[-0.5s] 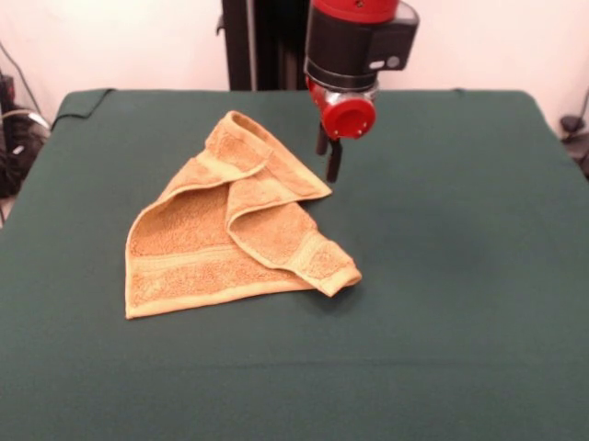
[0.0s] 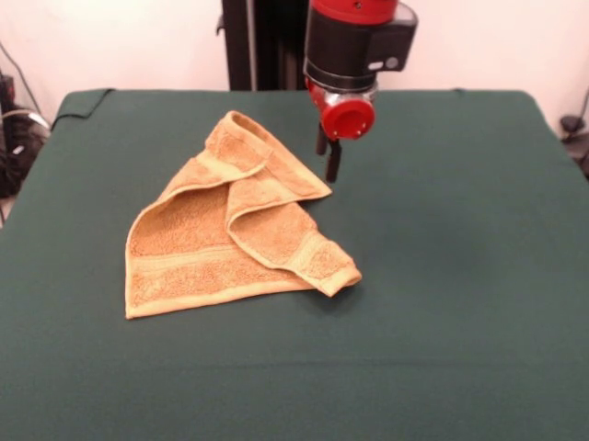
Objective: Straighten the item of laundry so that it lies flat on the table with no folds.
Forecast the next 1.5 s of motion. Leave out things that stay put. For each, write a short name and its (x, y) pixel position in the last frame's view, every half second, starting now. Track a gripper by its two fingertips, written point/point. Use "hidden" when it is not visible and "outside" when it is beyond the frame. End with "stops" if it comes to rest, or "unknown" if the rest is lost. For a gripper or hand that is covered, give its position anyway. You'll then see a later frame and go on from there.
gripper: (329, 178)/(322, 158) (298, 183)/(294, 162) (271, 183)/(268, 163) (278, 191)/(274, 172)

